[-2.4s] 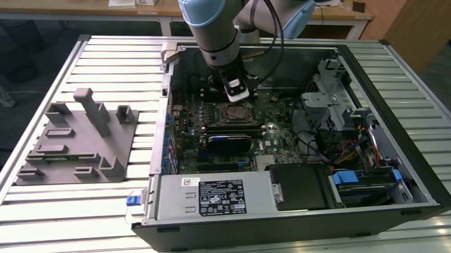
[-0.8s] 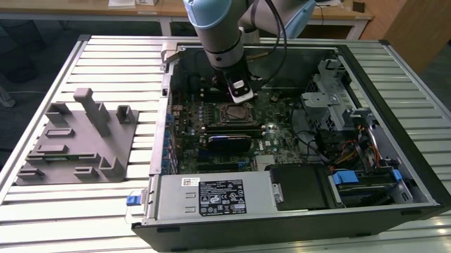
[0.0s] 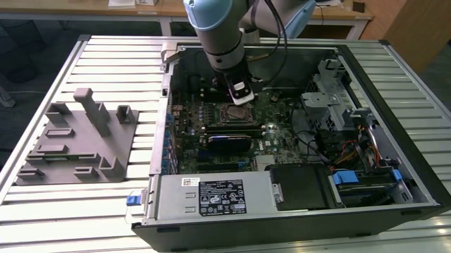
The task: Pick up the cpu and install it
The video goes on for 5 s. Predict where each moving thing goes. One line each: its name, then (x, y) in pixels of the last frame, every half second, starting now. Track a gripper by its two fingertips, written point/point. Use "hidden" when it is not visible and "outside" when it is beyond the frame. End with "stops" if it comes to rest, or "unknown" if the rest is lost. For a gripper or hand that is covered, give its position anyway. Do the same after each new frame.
gripper: (242, 101)/(242, 101) (242, 102)/(242, 102) (242, 100)/(242, 100) (243, 97)/(243, 97) (243, 94)/(243, 94) (243, 94)/(243, 94) (241, 96)/(241, 96) (239, 99)/(239, 99) (237, 103)/(237, 103) (235, 107)/(235, 107) (234, 108)/(234, 108)

